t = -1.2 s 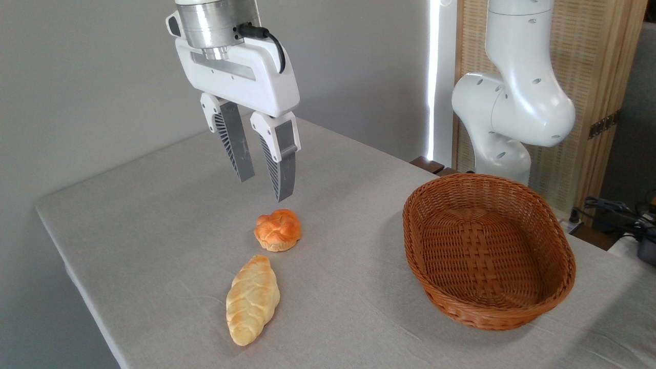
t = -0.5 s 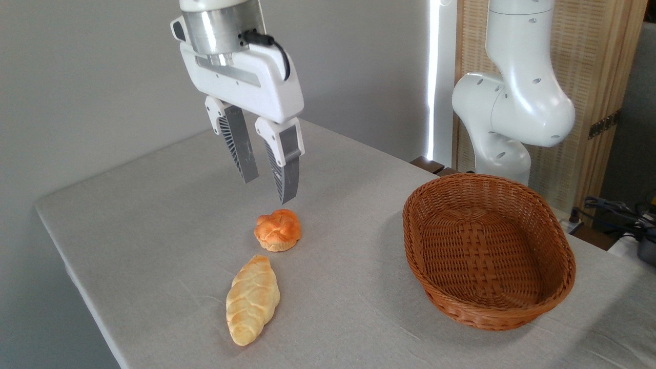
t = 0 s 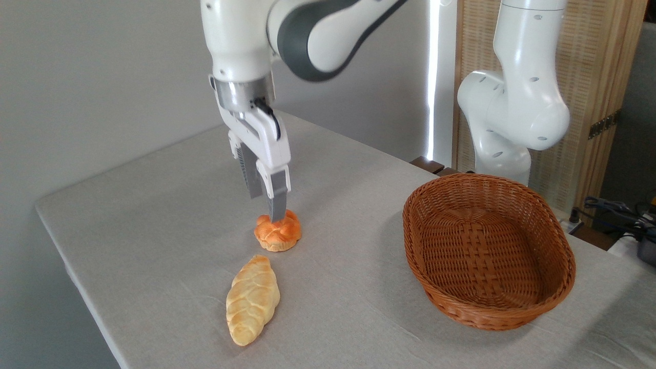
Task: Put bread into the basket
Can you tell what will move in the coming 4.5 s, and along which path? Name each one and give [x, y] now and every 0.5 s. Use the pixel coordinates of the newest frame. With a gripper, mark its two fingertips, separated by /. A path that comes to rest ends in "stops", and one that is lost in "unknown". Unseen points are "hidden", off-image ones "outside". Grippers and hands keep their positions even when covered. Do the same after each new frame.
round orange bread roll: [278, 230] [277, 230] [277, 230] [277, 227] [319, 201] [375, 198] [423, 221] [472, 244] [484, 273] [486, 269]
robot gripper: [256, 196]/[278, 219] [263, 208]/[281, 228] [268, 216]/[283, 233] [272, 218]/[281, 228] [315, 192]/[320, 199] [371, 189]/[376, 197] [419, 213]/[424, 222] [467, 237]/[473, 247] [435, 216]/[456, 247] [328, 169]/[360, 199]

